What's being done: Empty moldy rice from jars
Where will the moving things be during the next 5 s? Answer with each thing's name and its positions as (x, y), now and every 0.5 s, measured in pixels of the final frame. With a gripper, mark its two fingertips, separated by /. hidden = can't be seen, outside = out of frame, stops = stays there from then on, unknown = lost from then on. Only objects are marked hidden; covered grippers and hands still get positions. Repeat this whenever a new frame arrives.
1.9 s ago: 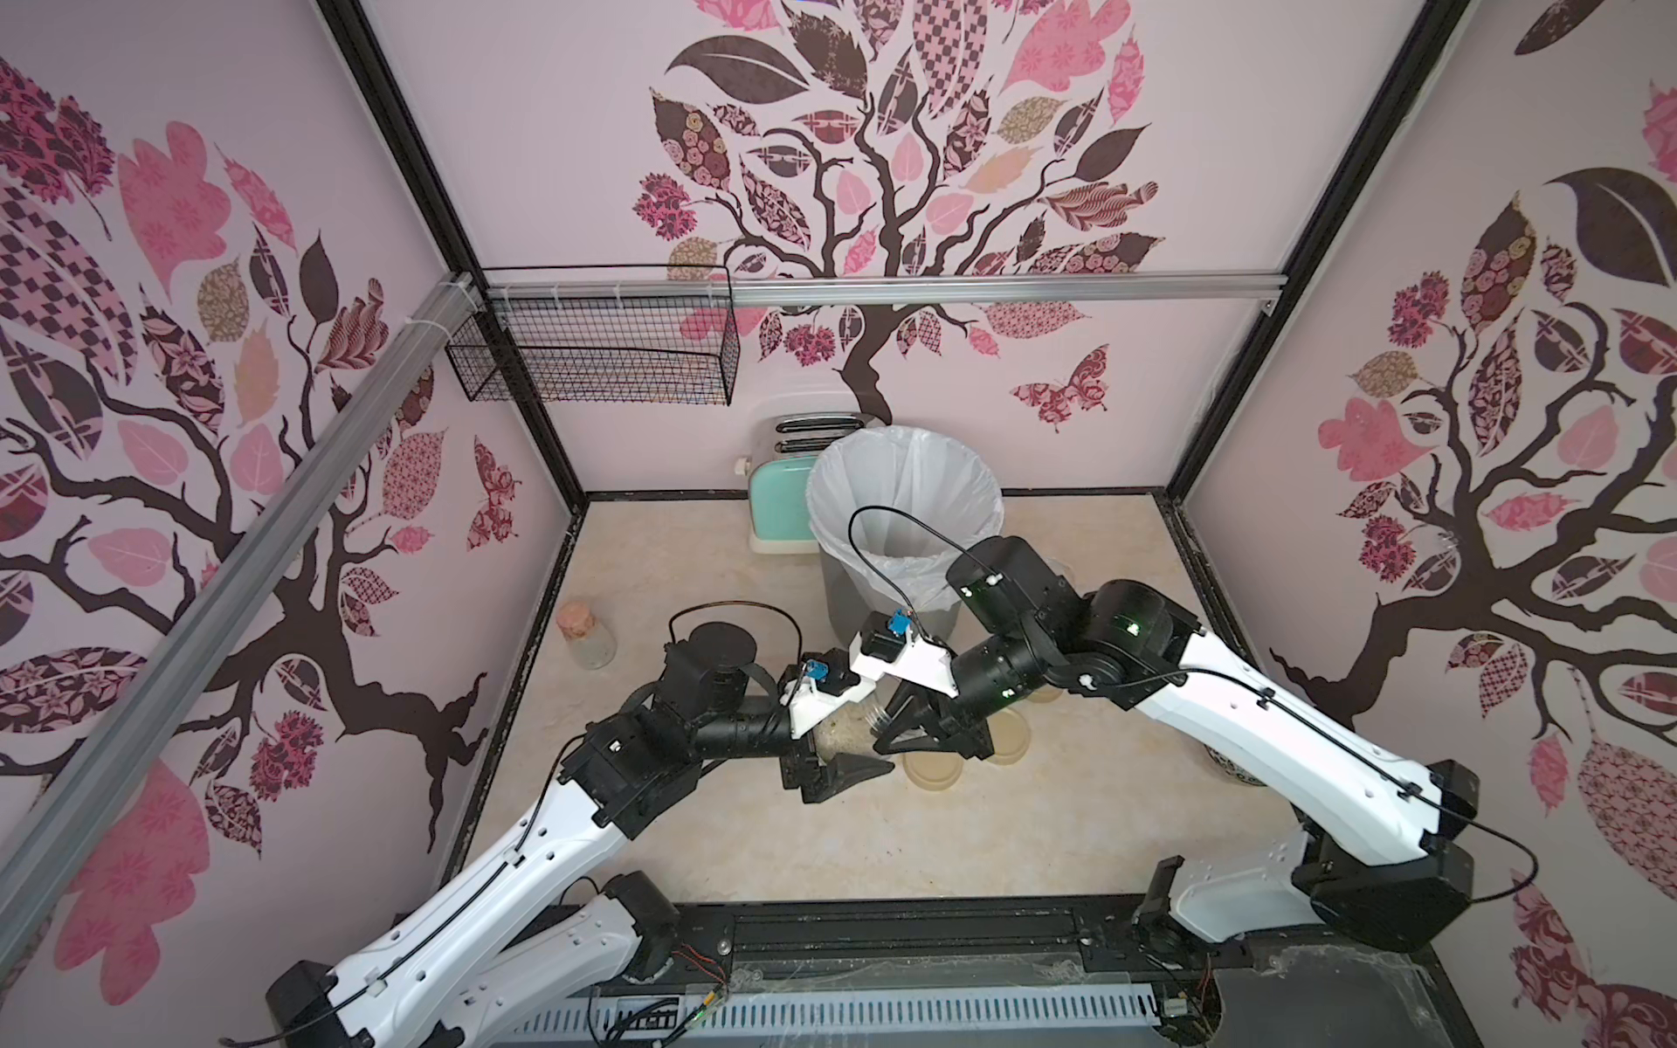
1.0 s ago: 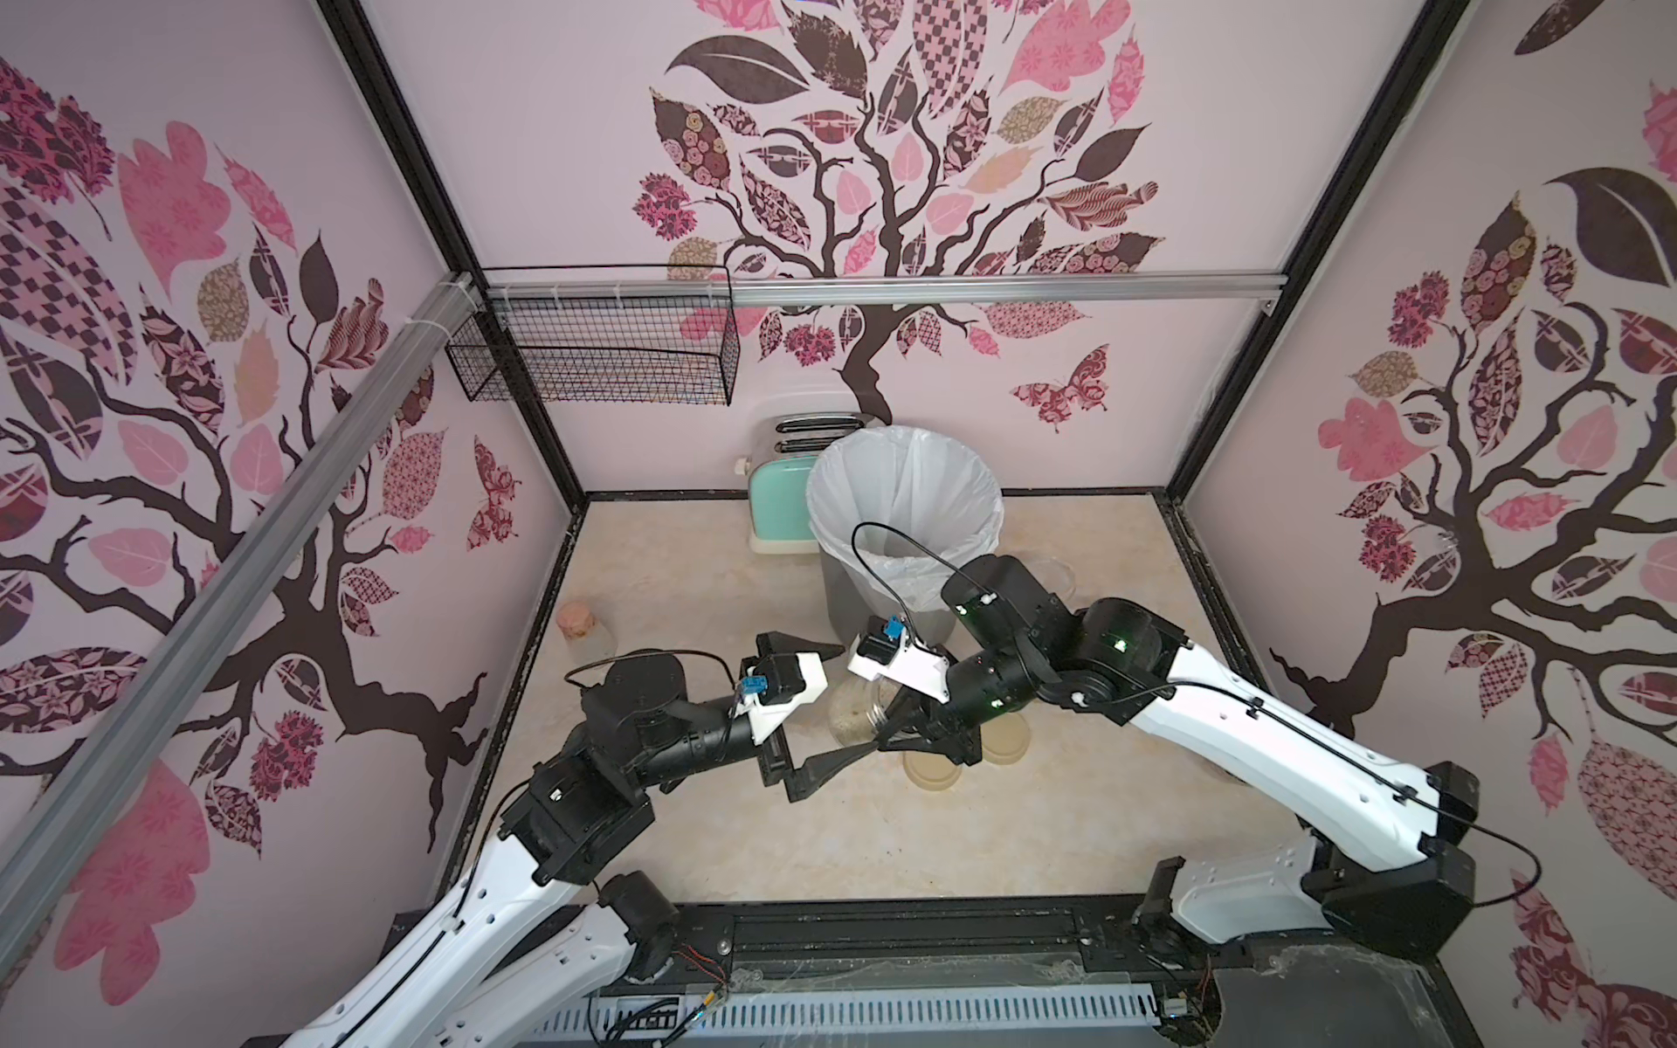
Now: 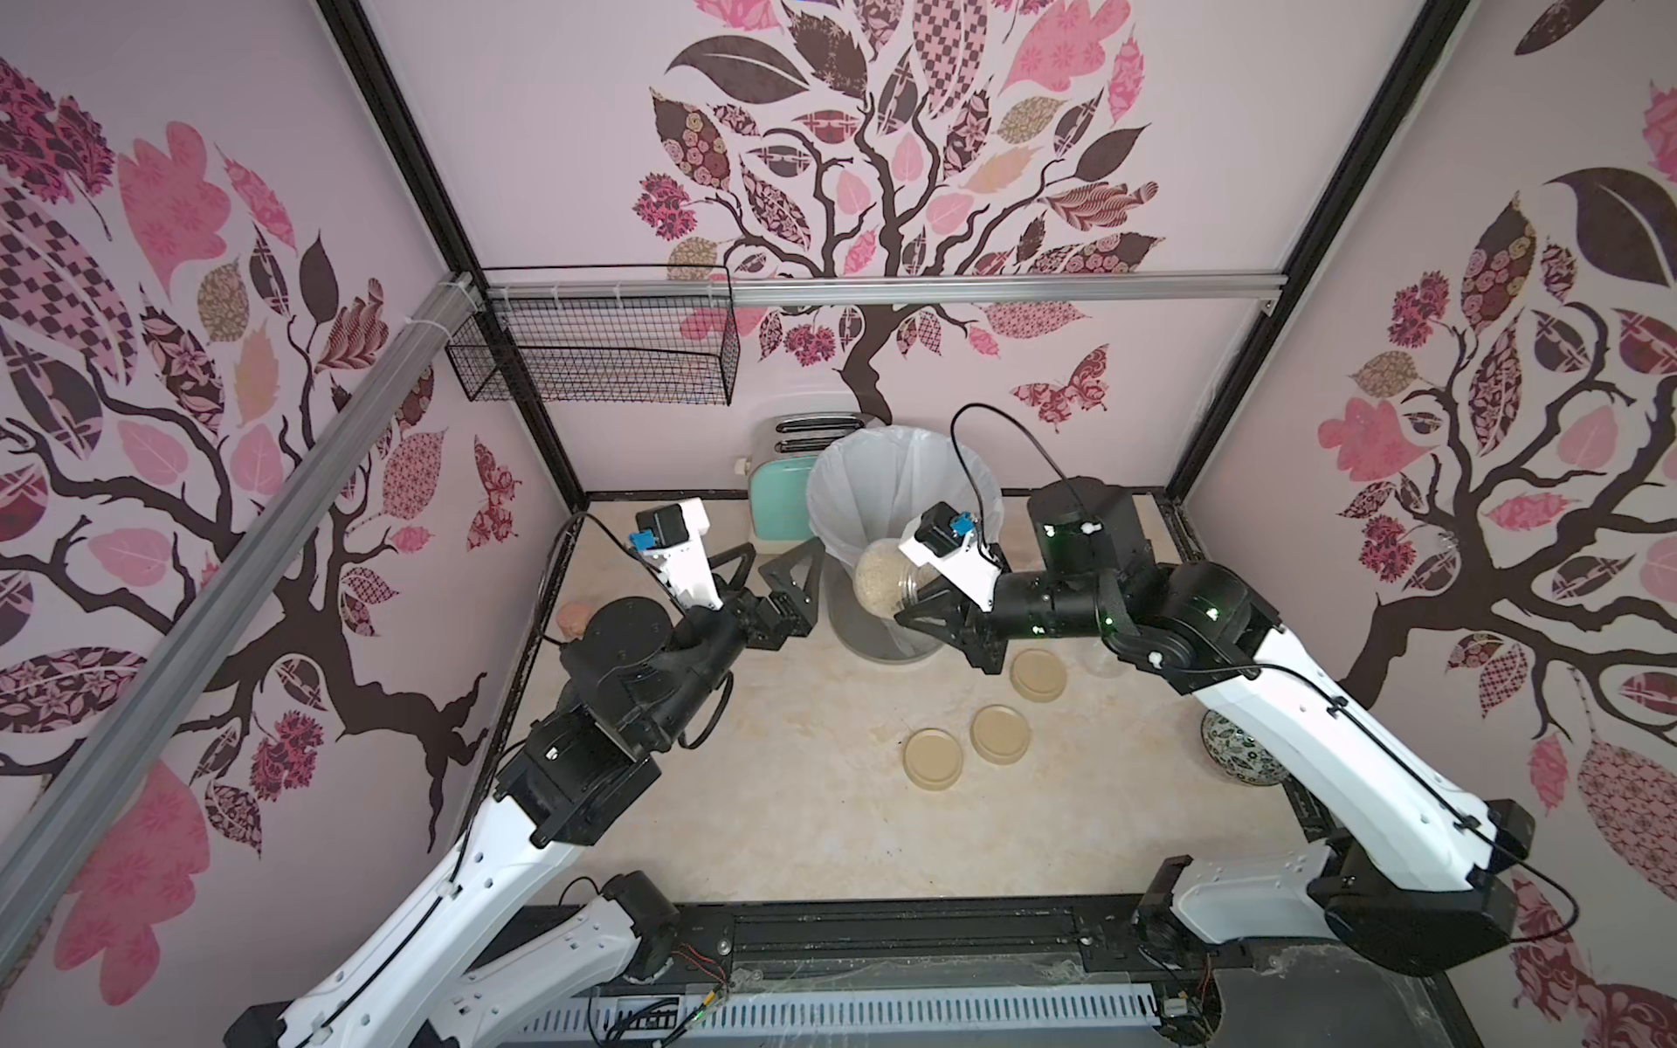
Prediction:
clear glass rice jar: (894, 582) (920, 502) (922, 458) (918, 440) (914, 440) (914, 440) (913, 442) (906, 460) (898, 468) stops
robot's left gripper: (760, 548)/(825, 546) (799, 504)/(819, 449) (872, 474)/(868, 409) (906, 469)/(896, 404) (941, 466)/(924, 401) (941, 456)/(923, 398) (930, 454)/(913, 397) (902, 471)/(897, 416) (883, 477)/(896, 427) (872, 458)/(896, 413) (863, 459)/(892, 418)
robot's right gripper: (898, 617)/(902, 607) (915, 529)/(921, 521) (912, 485)/(918, 478) (912, 461)/(918, 455) (905, 469)/(910, 462) (906, 465)/(910, 459) (903, 476)/(940, 428) (951, 497)/(1003, 450) (1004, 577)/(1065, 547) (1012, 620)/(1069, 598) (1012, 646)/(1066, 627)

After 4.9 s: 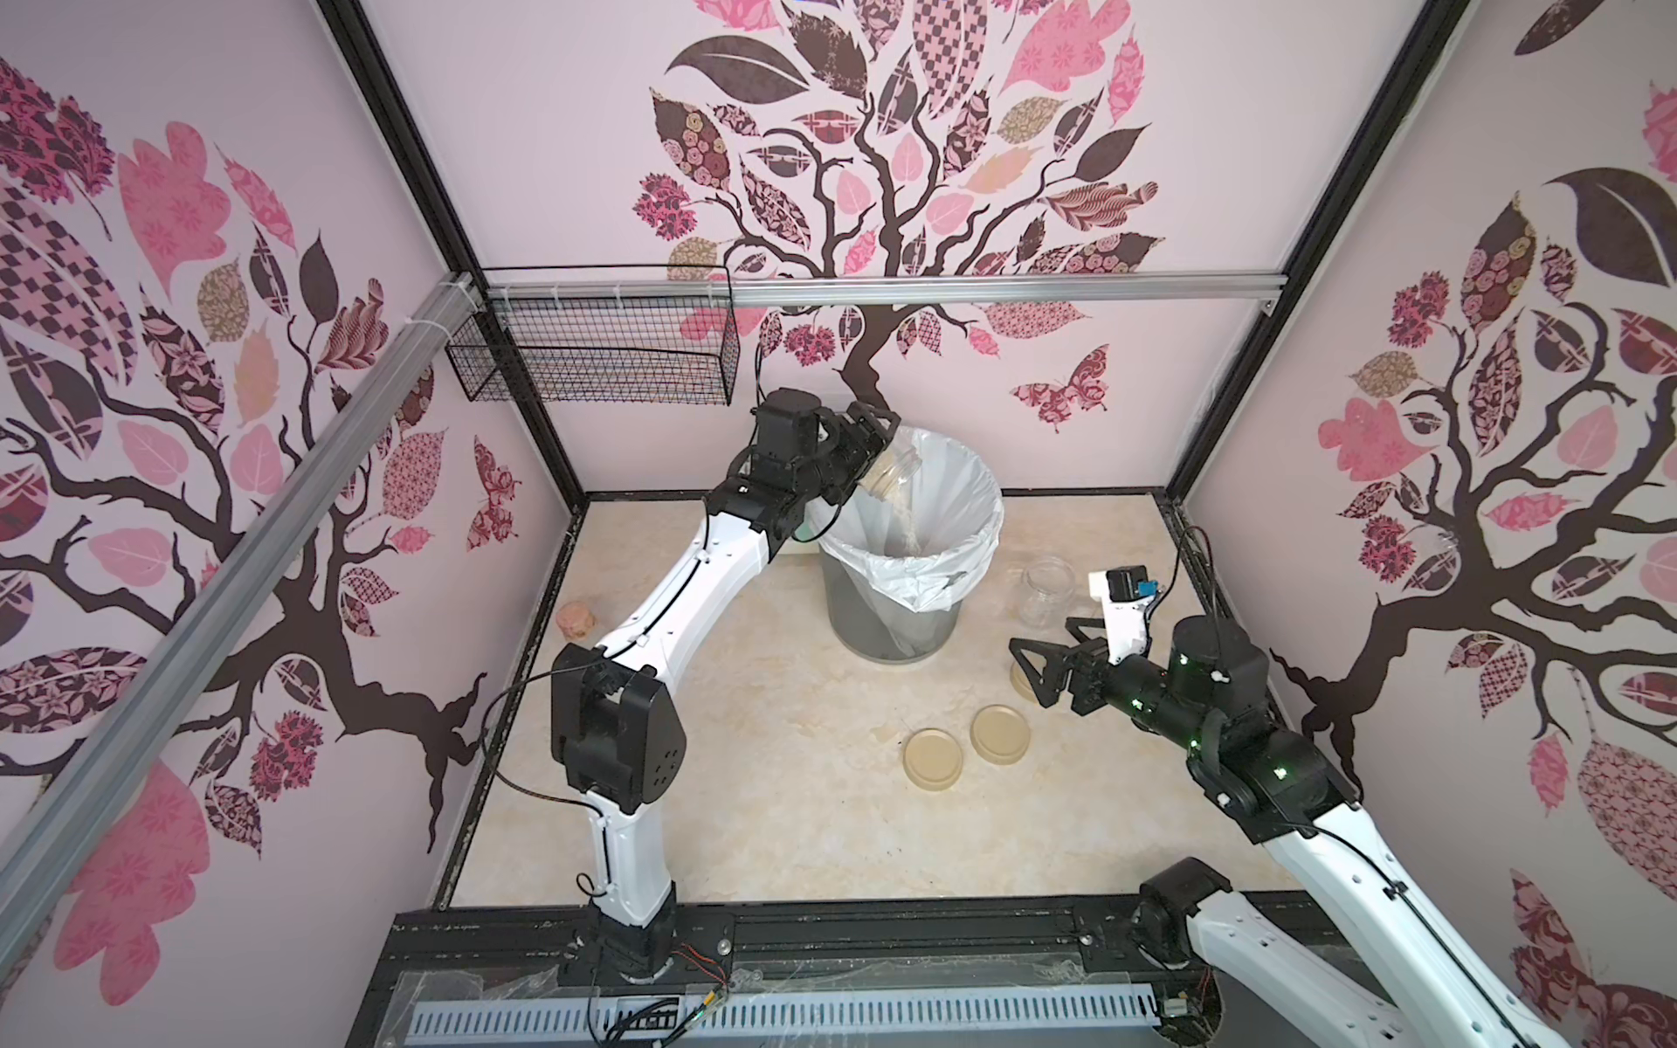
clear glass rice jar: (888, 464) (883, 456) (880, 456) (877, 455) (871, 450) (877, 437) (898, 433) (909, 445) stops
robot's left gripper: (864, 457)/(893, 416) (862, 445)/(893, 405) (859, 444)/(894, 407) (856, 444)/(896, 415) (851, 433)/(896, 411) (861, 420)/(913, 413) (874, 407)/(933, 420) (876, 410)/(934, 435) stops
robot's right gripper: (1012, 642)/(1067, 622) (1010, 654)/(1062, 636) (1005, 665)/(1056, 649) (1007, 670)/(1056, 653) (1008, 672)/(1057, 655) (1012, 672)/(1060, 657) (1012, 677)/(1060, 663) stops

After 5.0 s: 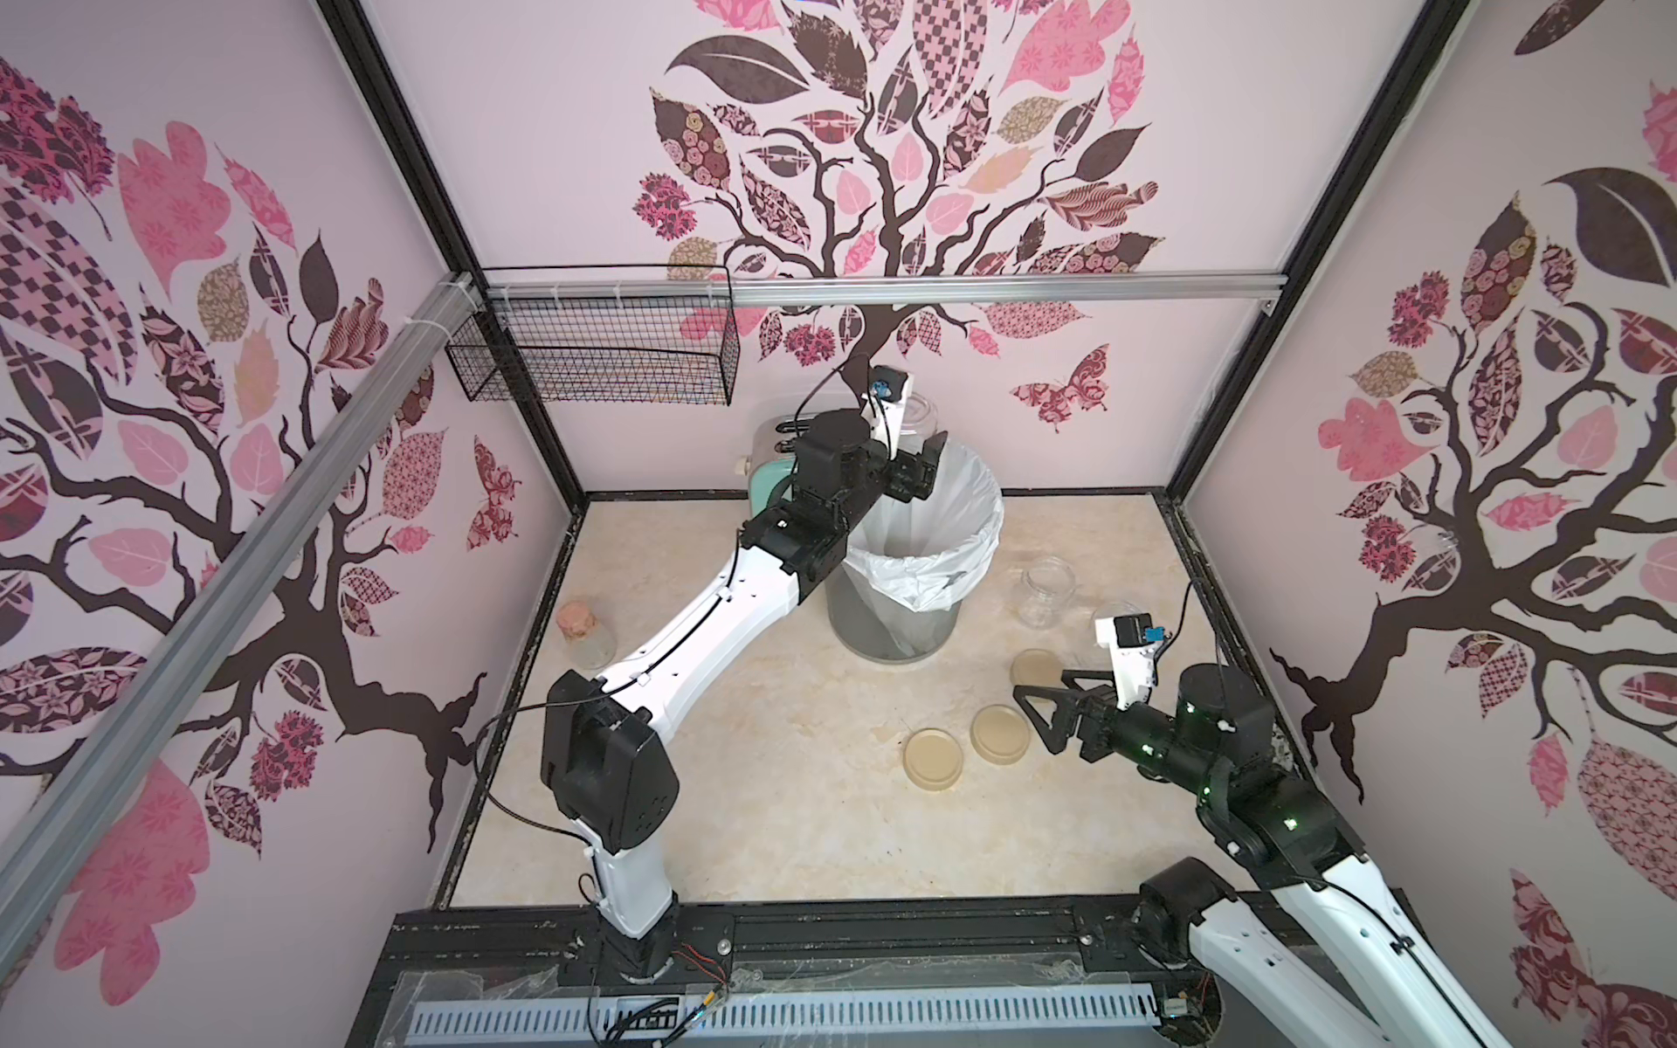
clear glass rice jar: (909, 445) (911, 449) (918, 457) (903, 453) (895, 456) (902, 469) (904, 443) (887, 428) (876, 439) (858, 449) (848, 487)
robot's left gripper: (881, 410)/(941, 432) (883, 415)/(943, 437) (875, 418)/(934, 439) (887, 422)/(945, 446) (882, 420)/(943, 438) (894, 445)/(953, 473) (879, 396)/(943, 420) (862, 413)/(918, 411) (858, 437)/(881, 399) (862, 442)/(857, 393) (848, 480)/(833, 432)
robot's right gripper: (1015, 690)/(1062, 676) (1019, 690)/(1065, 676) (1018, 690)/(1064, 677) (1019, 690)/(1064, 677) (1017, 692)/(1063, 680) (1015, 693)/(1061, 680) (1013, 693)/(1060, 681) (1012, 695)/(1057, 681) (1020, 699)/(1064, 683) (1010, 659)/(1051, 638) (948, 574)/(969, 547)

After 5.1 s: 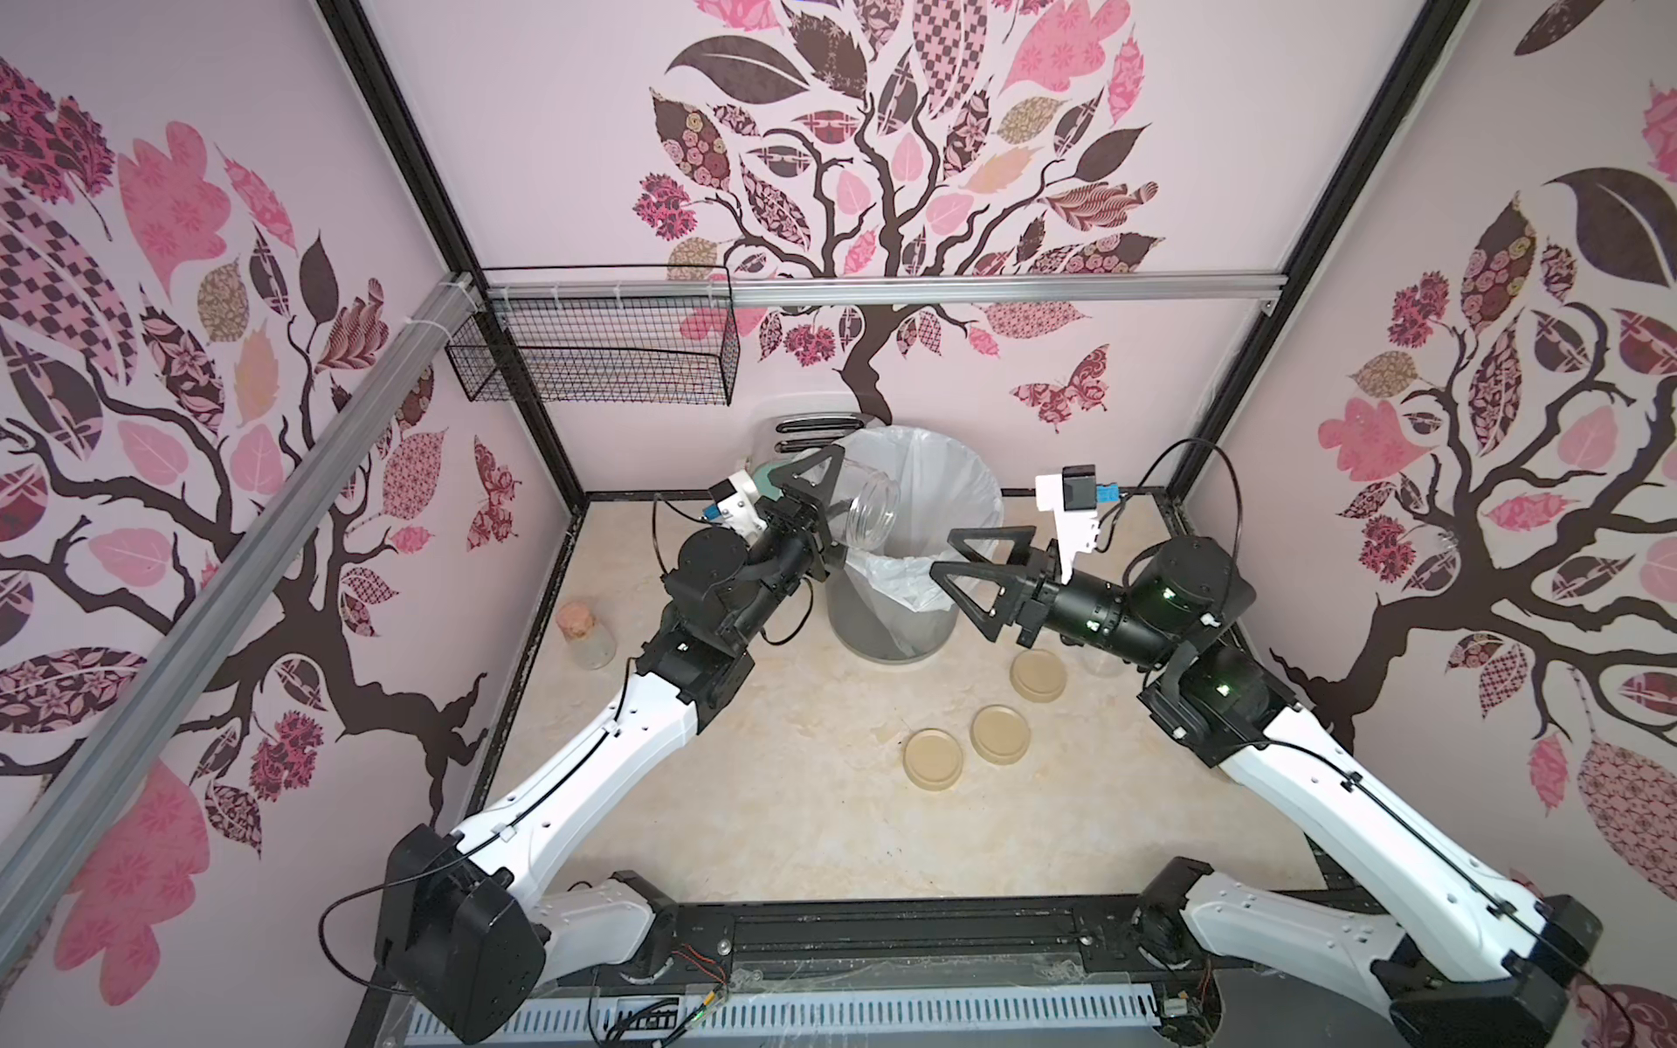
clear glass rice jar: (857, 506) (872, 529) (884, 540) (895, 544) (896, 545) (896, 543) (901, 547) (863, 595) (855, 675) (843, 720) (837, 727)
robot's left gripper: (853, 499)/(842, 451) (871, 520)/(864, 472) (893, 522)/(889, 474) (910, 530)/(908, 482) (913, 528)/(911, 480) (903, 537)/(904, 483) (799, 524)/(791, 471) (665, 599)/(683, 551) (643, 659)/(680, 613) (648, 673)/(687, 626) (644, 679)/(682, 633)
robot's right gripper: (934, 566)/(951, 535) (909, 553)/(926, 529) (899, 557)/(915, 540) (894, 546)/(904, 537) (896, 538)/(900, 535) (895, 534)/(899, 532) (894, 552)/(899, 549) (851, 603)/(856, 598) (828, 702)/(834, 697) (826, 746)/(832, 741) (810, 752)/(817, 747)

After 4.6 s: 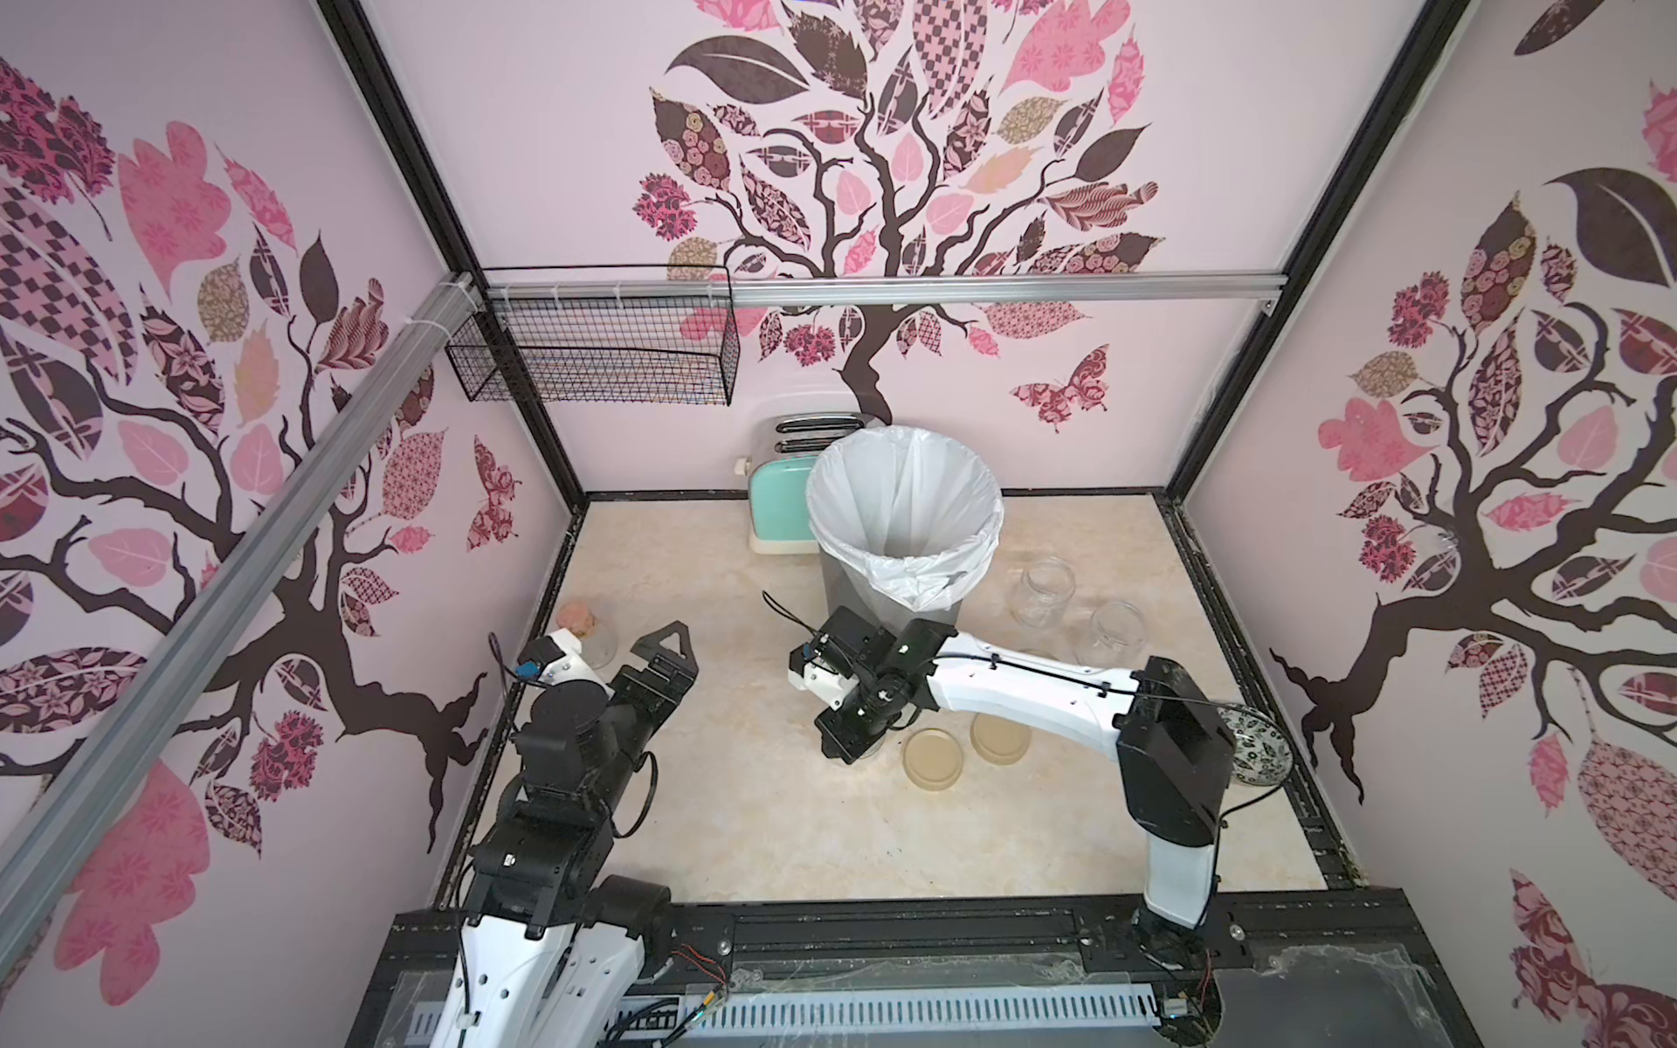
robot's left gripper: (648, 673)/(687, 627) (643, 679)/(682, 633) (642, 681)/(682, 636) (636, 681)/(679, 637) (618, 668)/(674, 629) (604, 658)/(670, 626) (600, 665)/(674, 644) (620, 679)/(688, 664) (624, 635)/(687, 622) (640, 633)/(701, 625) (641, 631)/(701, 624)
robot's right gripper: (826, 752)/(832, 747) (811, 752)/(817, 747) (783, 731)/(808, 708) (813, 679)/(853, 640) (981, 641)/(1050, 617) (1019, 666)/(1093, 654) (1047, 678)/(1122, 678) (1091, 683)/(1164, 696) (1081, 657)/(1150, 669) (1067, 627)/(1130, 633) (1064, 623)/(1127, 628)

